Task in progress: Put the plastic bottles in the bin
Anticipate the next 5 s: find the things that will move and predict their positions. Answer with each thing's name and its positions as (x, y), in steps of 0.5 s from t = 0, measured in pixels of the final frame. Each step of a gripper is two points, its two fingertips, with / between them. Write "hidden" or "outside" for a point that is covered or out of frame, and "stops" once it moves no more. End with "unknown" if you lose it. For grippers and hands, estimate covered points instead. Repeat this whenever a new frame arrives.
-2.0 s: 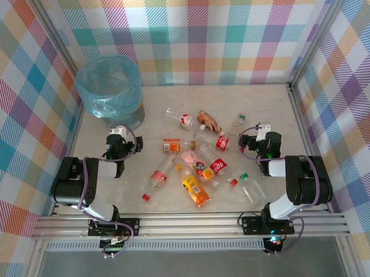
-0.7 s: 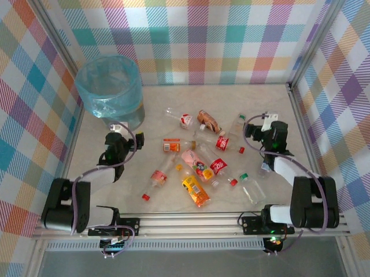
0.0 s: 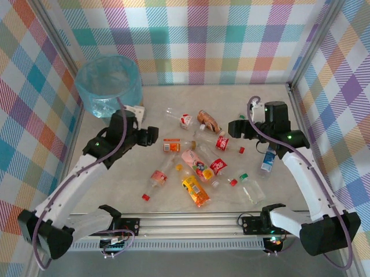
clear bottle with pale red label: (160, 176) (160, 176) (160, 176) (159, 176) (158, 174) (154, 169) (149, 148) (134, 102) (125, 80) stops
robot's left gripper: (138, 126)/(155, 130) (155, 151)/(171, 157) (160, 158)/(175, 164) (161, 159)/(175, 165) (163, 157)/(174, 162) (160, 152)/(171, 157) (152, 129)/(163, 133) (125, 75)/(138, 77) (97, 38)/(110, 36) (94, 28)/(106, 27) (116, 65)/(127, 64)
robot's right gripper: (230, 126)/(245, 125) (220, 144)/(233, 144) (215, 148)/(228, 149) (214, 148)/(228, 150) (213, 148)/(227, 150) (212, 144)/(226, 146) (198, 128)/(211, 128) (172, 105)/(184, 101) (156, 98)/(167, 93) (142, 98)/(151, 93) (142, 105)/(151, 100)

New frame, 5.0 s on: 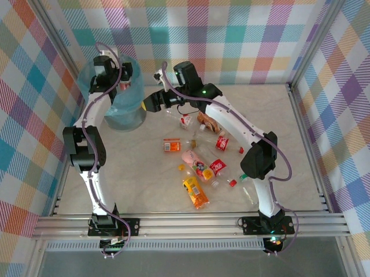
large orange bottle with yellow label: (194, 188) (194, 188) (194, 188) (194, 188) (194, 188) (194, 188) (193, 188) (191, 186) (185, 168) (185, 122) (179, 114)
robot's left gripper: (116, 65)/(127, 64) (107, 60)/(125, 59) (101, 49)/(120, 48) (90, 47)/(110, 44) (120, 87)/(140, 89) (144, 146)/(160, 148) (145, 158)/(160, 159) (140, 159)/(156, 160) (136, 123)/(156, 124) (154, 76)/(175, 78) (165, 74)/(177, 73)
robot's right gripper: (142, 105)/(151, 100) (142, 106)/(152, 101) (144, 108)/(154, 103) (157, 125)/(169, 120) (180, 169)/(193, 161) (190, 192)/(204, 184) (186, 196)/(201, 188) (188, 196)/(199, 191) (179, 179)/(188, 173) (184, 130)/(193, 123) (175, 124)/(184, 116)

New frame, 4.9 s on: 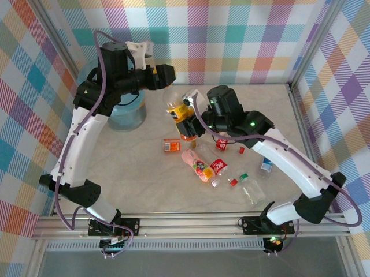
large orange bottle with yellow label: (180, 114) (178, 115) (179, 112) (157, 92) (134, 72) (116, 56) hidden hidden hidden hidden hidden
robot's left gripper: (163, 73)/(175, 72) (166, 78)/(177, 77) (166, 83)/(176, 82) (167, 82)/(172, 81) (143, 69)/(149, 68) (83, 32)/(91, 29) (79, 49)/(86, 47) (91, 67)/(98, 66) (81, 52)/(97, 48) (111, 67)/(128, 67) (151, 118)/(163, 125)
robot's right gripper: (177, 124)/(185, 115) (175, 124)/(183, 117) (175, 121)/(183, 113) (174, 122)/(183, 113) (165, 117)/(181, 102) (150, 110)/(165, 97) (143, 121)/(155, 108) (144, 124)/(156, 112) (145, 124)/(157, 112) (159, 131)/(172, 118) (184, 163)/(197, 149)

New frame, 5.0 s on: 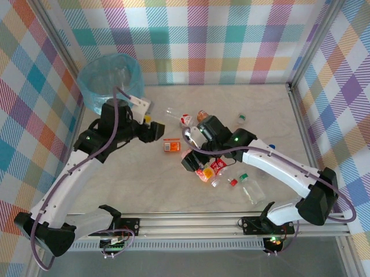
pink fruit-label bottle: (198, 167) (198, 167) (198, 167) (194, 159) (188, 149) (182, 139) (180, 131) (179, 128) (152, 84) (134, 76) (120, 79)
robot's left gripper: (151, 119)/(164, 125) (166, 135)/(176, 145) (164, 135)/(175, 145) (153, 127)/(166, 135) (144, 124)/(159, 130) (143, 106)/(160, 106) (161, 110)/(173, 109) (167, 111)/(174, 110) (140, 73)/(152, 72) (96, 35)/(111, 32) (99, 60)/(112, 57)
robot's right gripper: (184, 163)/(197, 150) (193, 175)/(206, 162) (195, 176)/(209, 165) (191, 177)/(205, 168) (190, 173)/(200, 167) (179, 150)/(189, 143) (174, 140)/(182, 132) (172, 139)/(181, 130) (171, 125)/(189, 111) (161, 121)/(178, 106) (160, 127)/(176, 114)

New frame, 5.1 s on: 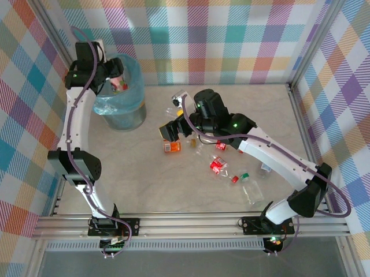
pink fruit-label bottle: (117, 80) (118, 84) (119, 89) (120, 89) (120, 89) (120, 89) (120, 89) (120, 89) hidden hidden hidden
large Coca-Cola bottle with red cap: (215, 163) (215, 163) (215, 163) (215, 163) (215, 163) (214, 163) (211, 167) (210, 168) (211, 163) (211, 155) (212, 147)
robot's left gripper: (104, 67)/(117, 65) (110, 82)/(125, 78) (109, 76)/(125, 73) (98, 61)/(117, 58) (134, 71)/(152, 78) (165, 126)/(178, 138) (162, 131)/(175, 143) (161, 129)/(175, 141) (162, 130)/(175, 142) (155, 125)/(171, 133) (153, 104)/(170, 106)
robot's right gripper: (161, 128)/(177, 115) (161, 131)/(177, 118) (162, 132)/(178, 118) (166, 135)/(182, 122) (199, 159)/(216, 149) (203, 168)/(220, 159) (202, 172)/(217, 165) (201, 173)/(216, 167) (202, 173)/(216, 167) (205, 168)/(216, 164) (201, 153)/(212, 148)

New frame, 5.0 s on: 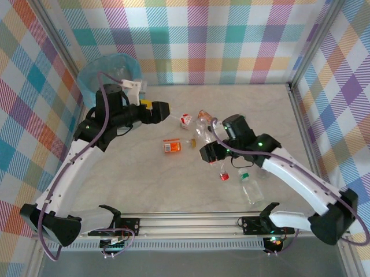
large Coca-Cola bottle with red cap: (212, 147) (201, 137) (190, 128) (181, 118) (149, 92) (102, 54) (89, 72) (99, 79) (106, 81) (112, 83) hidden
robot's left gripper: (153, 104)/(170, 106) (176, 106)/(186, 109) (183, 109)/(190, 113) (177, 103)/(183, 107) (138, 71)/(150, 73) (82, 37)/(97, 34) (68, 52)/(80, 48) (79, 63)/(97, 59) (80, 63)/(97, 58) (89, 49)/(108, 47) (146, 70)/(163, 78)
robot's right gripper: (201, 153)/(212, 147) (188, 140)/(195, 132) (181, 139)/(188, 131) (178, 134)/(186, 124) (174, 119)/(187, 104) (165, 119)/(176, 104) (165, 124)/(176, 109) (164, 128)/(174, 112) (163, 129)/(174, 114) (178, 126)/(195, 114) (219, 146)/(239, 142)

